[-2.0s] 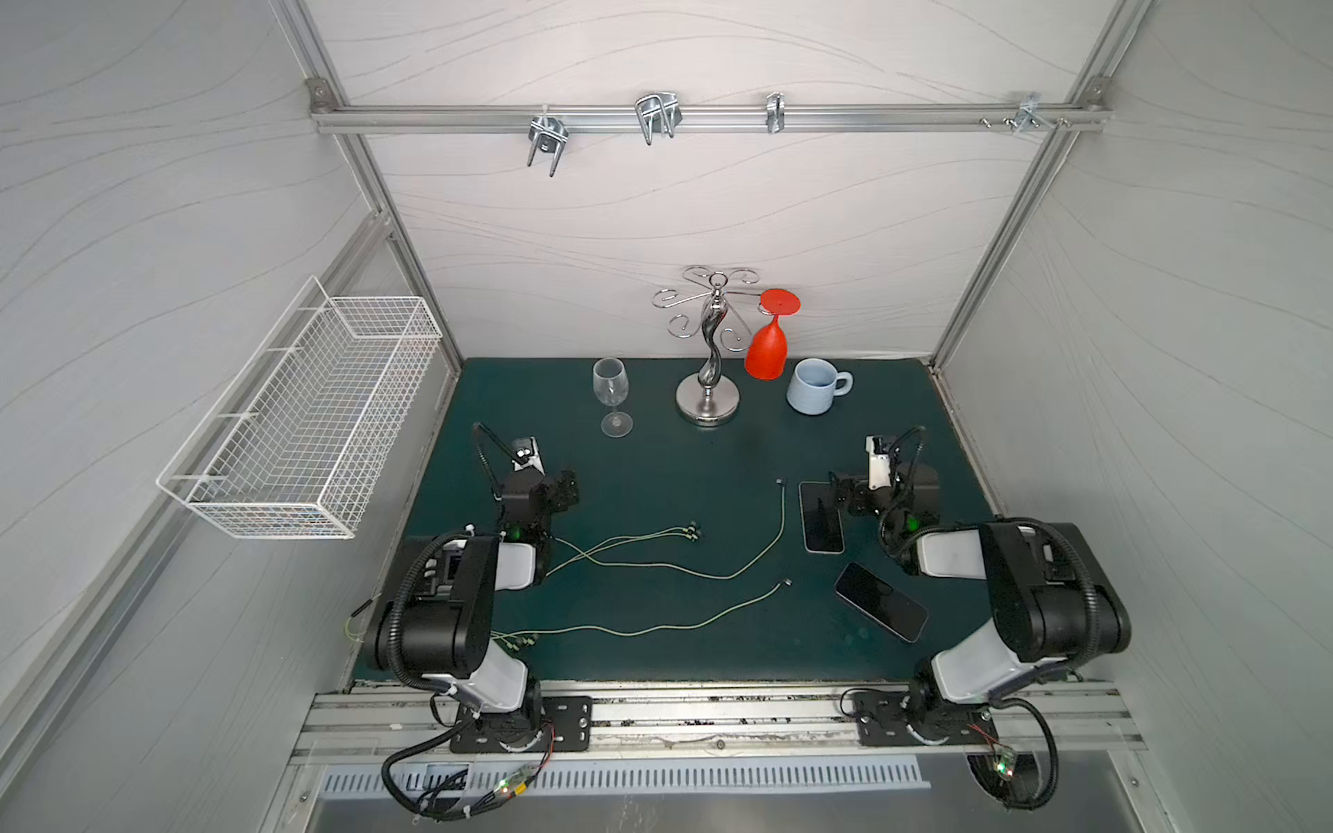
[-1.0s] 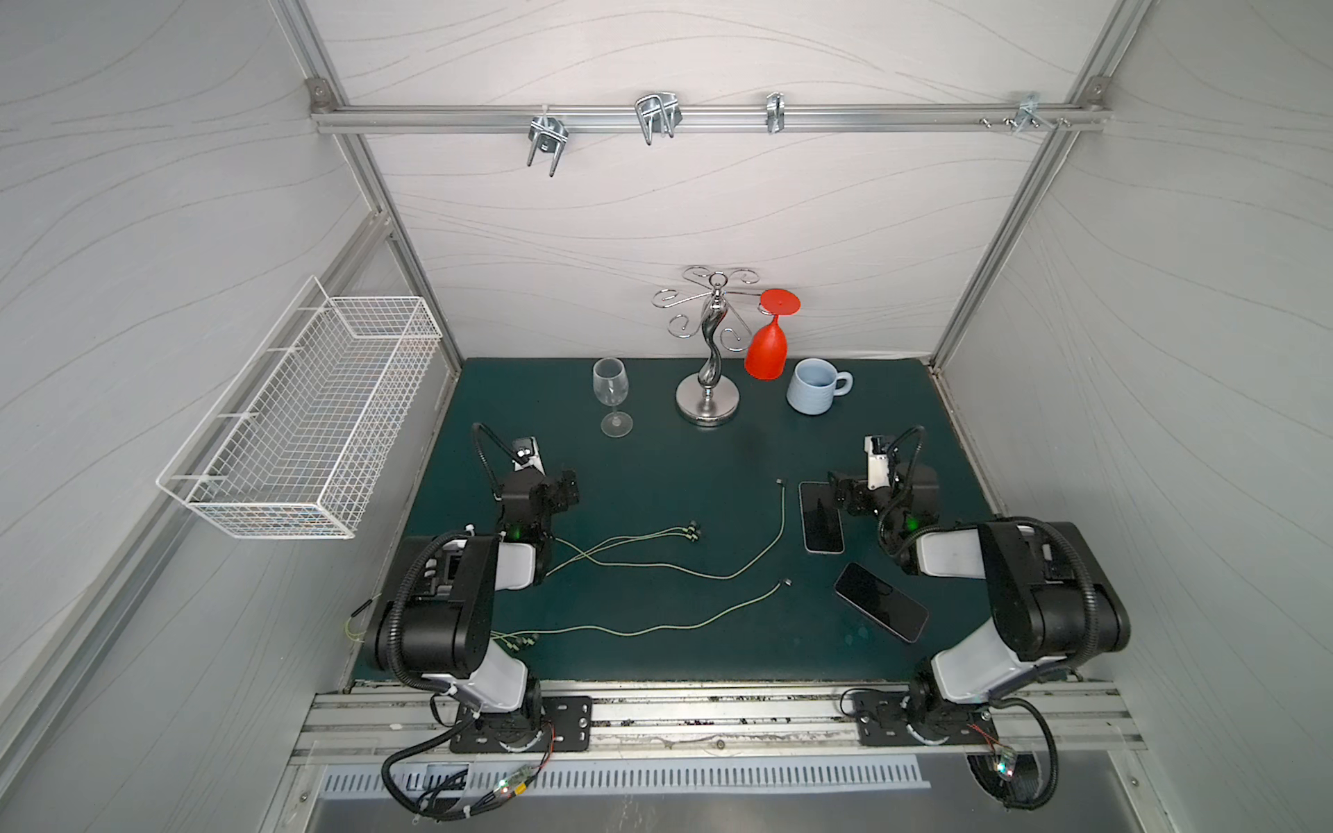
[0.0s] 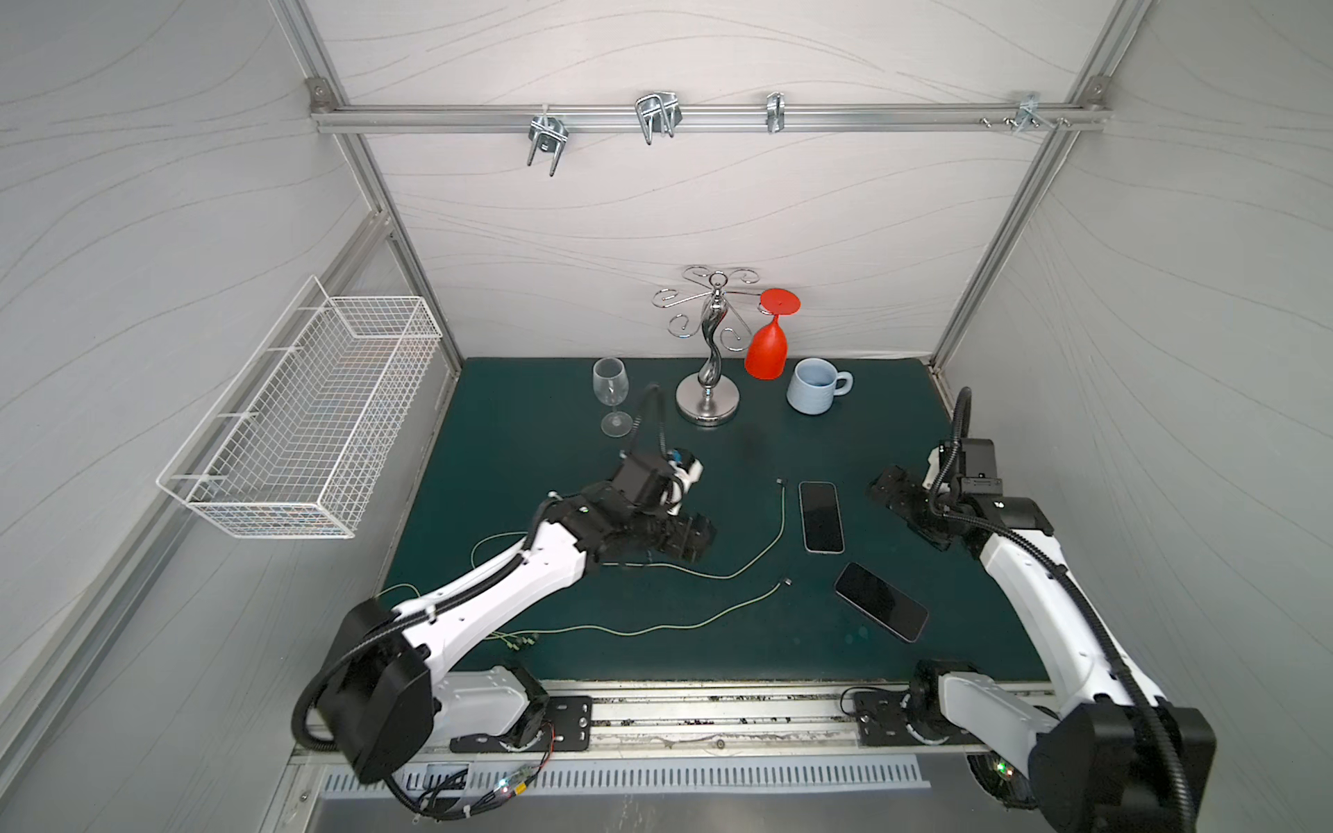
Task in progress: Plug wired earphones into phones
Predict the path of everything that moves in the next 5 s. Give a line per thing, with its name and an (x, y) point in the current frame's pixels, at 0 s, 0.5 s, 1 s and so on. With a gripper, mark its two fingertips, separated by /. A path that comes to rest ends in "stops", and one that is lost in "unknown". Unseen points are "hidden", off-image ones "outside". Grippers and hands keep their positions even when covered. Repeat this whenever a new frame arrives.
pale green wired earphones: (567, 629) (567, 629) (567, 629) (567, 629) (564, 619) (562, 607) (562, 599) stops
left gripper: (708, 550)/(714, 529) (771, 604)/(792, 577) (779, 602)/(800, 581) (785, 606)/(798, 589) (761, 561)/(768, 551) (751, 530)/(754, 521) (750, 521)/(752, 512) (754, 522)/(754, 512) (756, 514)/(756, 505) (756, 500)/(756, 494) (754, 496)/(754, 488)
right gripper: (869, 487)/(887, 469) (881, 514)/(906, 494) (881, 519)/(908, 498) (879, 519)/(904, 494) (852, 513)/(867, 488) (798, 496)/(804, 479) (765, 487)/(769, 477) stops

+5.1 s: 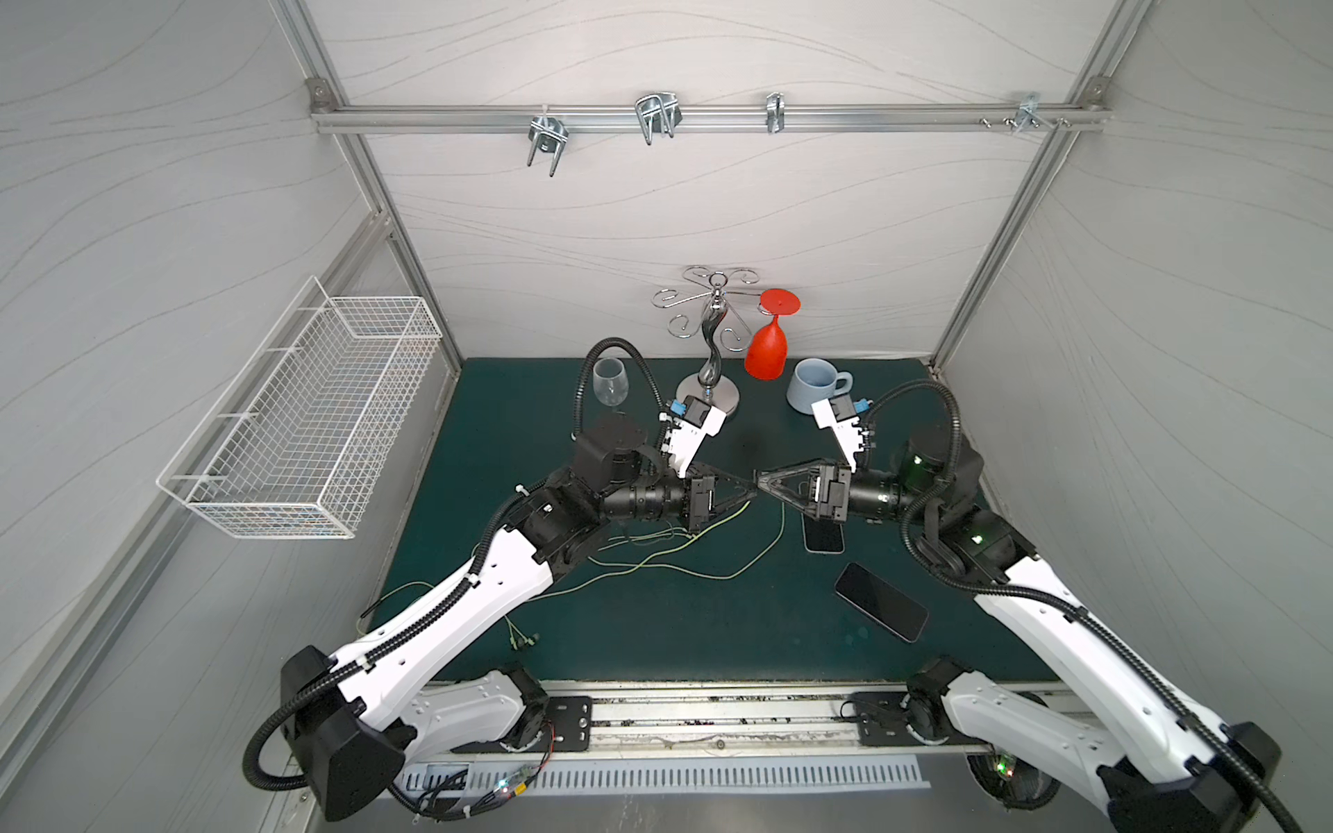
left gripper: (754, 496)/(754, 487) (733, 514)/(733, 508) (733, 521)/(733, 514) (733, 527)/(733, 521) (733, 532)/(733, 525) (733, 535)/(733, 529) (731, 535)/(731, 529) (729, 537)/(729, 530) (730, 543)/(730, 537) stops
right gripper: (756, 485)/(758, 477) (798, 554)/(827, 546) (834, 589)/(861, 569) (871, 625)/(896, 591) (868, 622)/(892, 590) stops

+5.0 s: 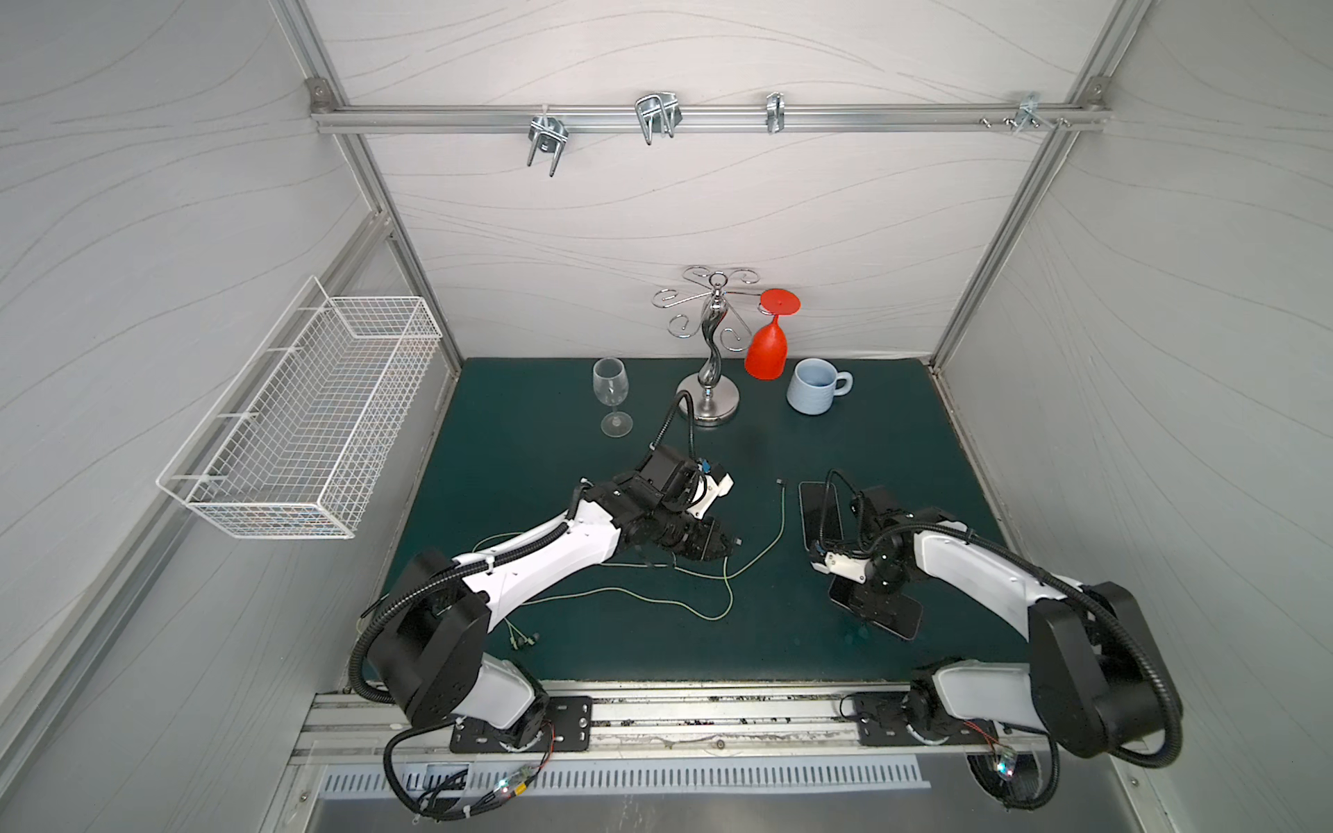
black smartphone: (875, 606) (838, 608) (825, 610) (825, 610) (823, 610) (825, 605) (827, 573) stops
left gripper: (731, 548)/(731, 541) (728, 550)/(728, 544) (721, 554)/(721, 548) (721, 554)/(721, 548) (720, 554)/(720, 548) (721, 553)/(721, 547) (736, 548)/(736, 541) (751, 547)/(751, 541) (762, 546)/(762, 539) (771, 548)/(771, 541) (774, 551)/(774, 545)
right gripper: (864, 621)/(885, 589) (832, 625)/(847, 591) (821, 631)/(831, 592) (825, 631)/(835, 594) (826, 631)/(836, 594) (831, 627)/(842, 590) (831, 601)/(848, 566) stops

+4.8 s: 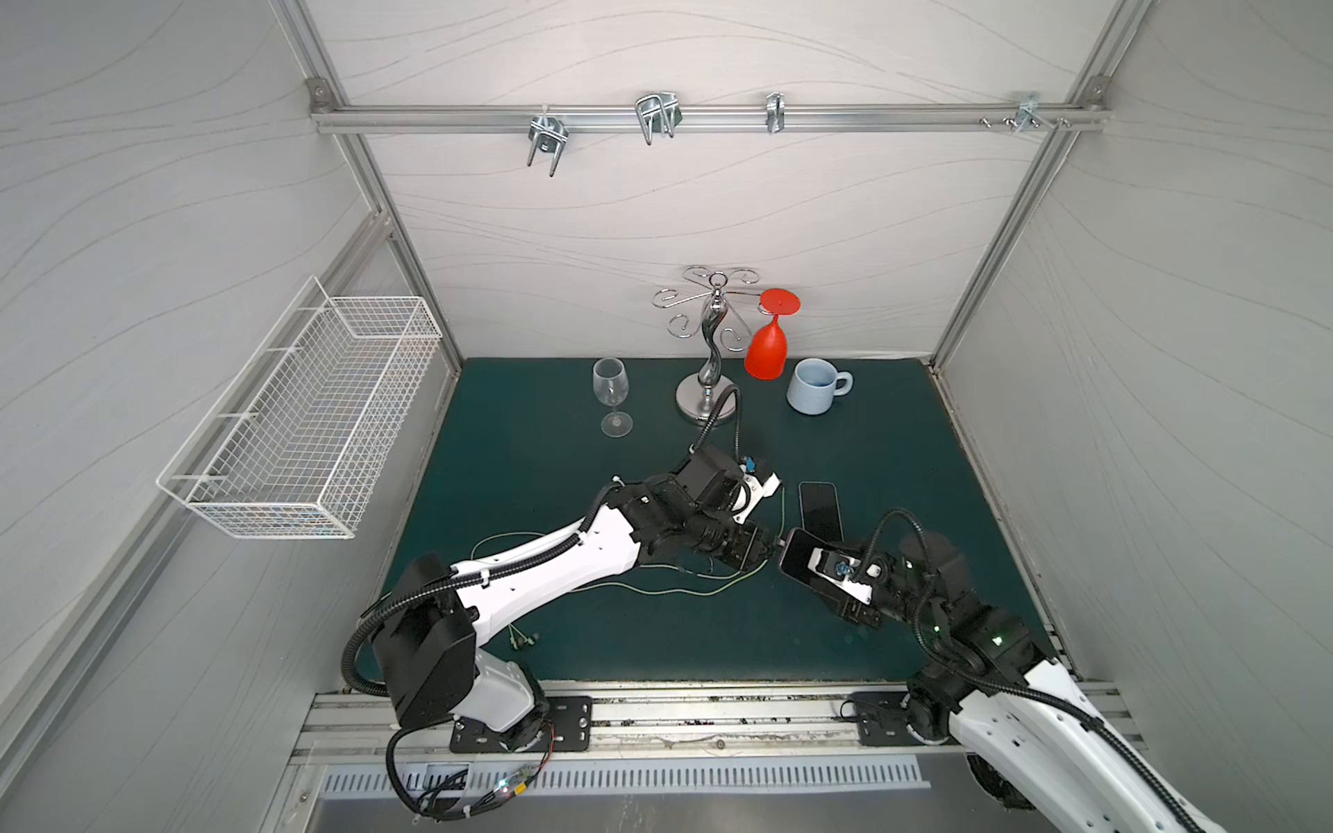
black smartphone: (829, 569) (829, 569) (829, 569) (829, 571) (829, 575) (827, 580) (827, 584) (827, 584) (839, 586) (850, 594) (852, 599)
left gripper: (773, 550)/(773, 544) (776, 553)/(776, 547) (775, 558)/(775, 552) (773, 561)/(773, 554) (773, 567)/(773, 561) (771, 573)/(773, 567) (769, 579)/(773, 571) (762, 591)/(771, 573) (719, 569)/(732, 545) (690, 553)/(703, 528) (678, 550)/(691, 524)
right gripper: (831, 600)/(848, 560) (831, 600)/(848, 560) (831, 600)/(848, 560) (831, 602)/(846, 560) (831, 606)/(845, 562) (829, 611)/(842, 566) (830, 615)/(841, 568) (830, 614)/(840, 567) (844, 612)/(855, 571) (855, 618)/(865, 580) (853, 593)/(866, 558)

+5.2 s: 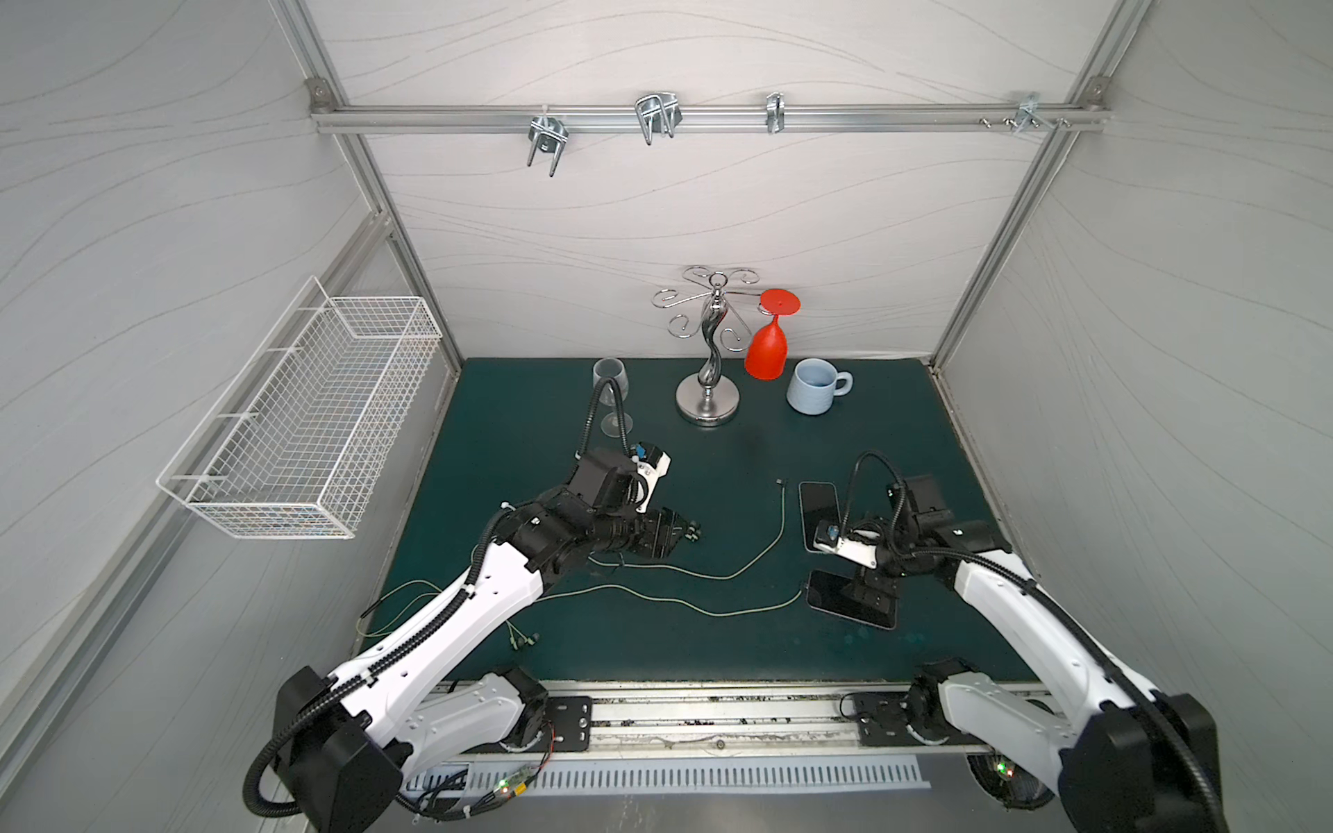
left gripper: (675, 550)/(687, 523) (721, 512)/(738, 495) (764, 510)/(787, 503) (773, 523)/(799, 522) (777, 529)/(792, 529) (781, 531)/(787, 531) (766, 527)/(773, 527) (740, 488)/(746, 483) (749, 514)/(752, 508) (756, 523)/(758, 517) (756, 525)/(758, 519)
right gripper: (852, 579)/(866, 546) (862, 518)/(873, 491) (875, 519)/(893, 492) (874, 529)/(895, 502) (871, 533)/(891, 504) (871, 533)/(891, 506) (860, 519)/(875, 494) (835, 529)/(837, 501) (810, 512)/(811, 478) (799, 494)/(801, 460) (796, 485)/(797, 459)

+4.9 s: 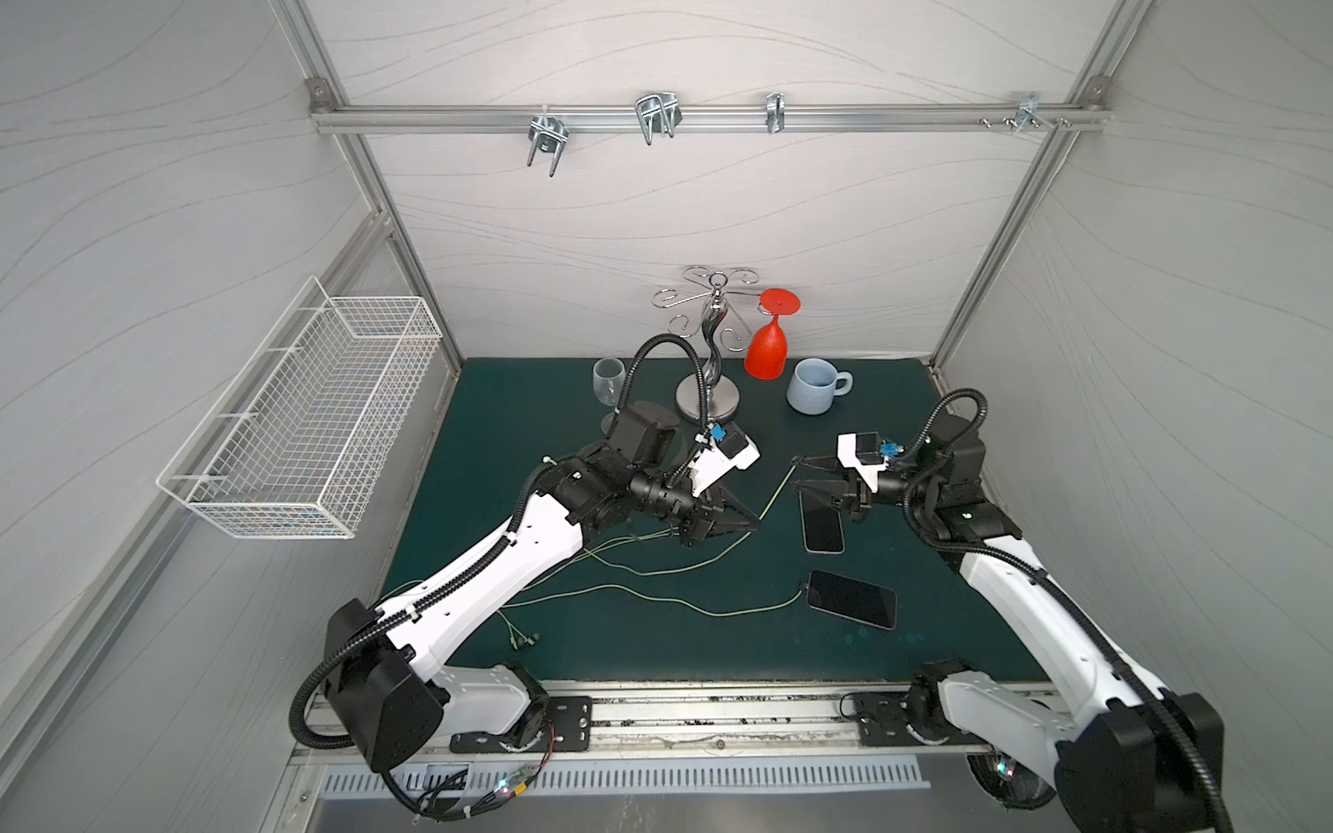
left gripper: (756, 525)/(758, 519) (756, 525)/(758, 519) (756, 525)/(758, 519) (748, 527)/(755, 514) (727, 527)/(747, 503) (745, 528)/(765, 506) (764, 529)/(783, 510) (782, 519)/(790, 509) (789, 511)/(793, 505) (794, 513)/(798, 507) (800, 516)/(804, 510)
right gripper: (796, 487)/(798, 460) (796, 478)/(796, 454) (794, 474)/(794, 458) (792, 479)/(792, 473) (791, 508)/(791, 501) (787, 515)/(787, 509) (783, 523)/(783, 516) (800, 524)/(798, 500) stops

